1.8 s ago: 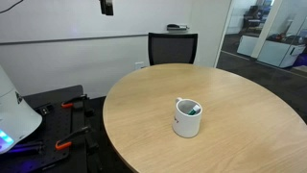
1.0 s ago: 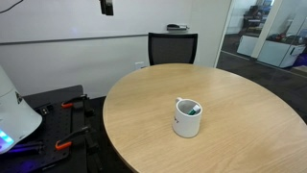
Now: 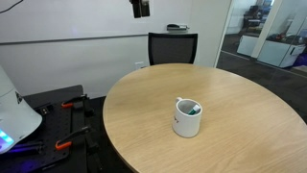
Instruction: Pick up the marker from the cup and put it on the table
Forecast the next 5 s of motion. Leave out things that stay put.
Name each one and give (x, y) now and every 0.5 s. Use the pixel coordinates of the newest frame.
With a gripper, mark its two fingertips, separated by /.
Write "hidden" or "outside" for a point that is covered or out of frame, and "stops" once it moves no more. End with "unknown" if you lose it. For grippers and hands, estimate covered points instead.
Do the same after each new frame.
gripper: (146, 16)/(138, 17) (170, 37)/(159, 35) (180, 66)/(169, 58) (180, 77)/(169, 67) (180, 79)/(169, 69) (184, 90)/(173, 79) (187, 99)/(178, 86) (195, 103)/(185, 92) (196, 105)/(186, 96) (196, 111)/(186, 102) (194, 110)/(185, 102)

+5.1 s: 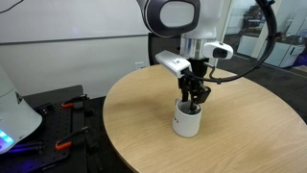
green and white marker: (189, 116) (189, 116) (189, 116) (189, 117) (190, 112) (191, 97) (192, 78) (174, 65) (154, 69) (148, 78) (147, 87)
gripper: (194, 110)/(185, 102) (194, 111)/(186, 103) (195, 114)/(187, 107) (194, 113)/(191, 110) (196, 110)/(193, 107) (198, 95)/(195, 92) (200, 67)/(196, 66) (180, 56)/(177, 55) (159, 60)/(157, 59) (148, 74)/(146, 73) (148, 86)/(146, 85)

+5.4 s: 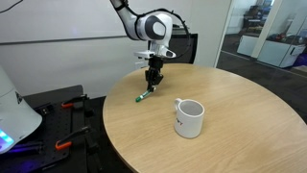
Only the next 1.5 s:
gripper: (152, 91)/(149, 90) (156, 92)/(150, 88) (160, 85)/(151, 81) (157, 77)/(149, 73)

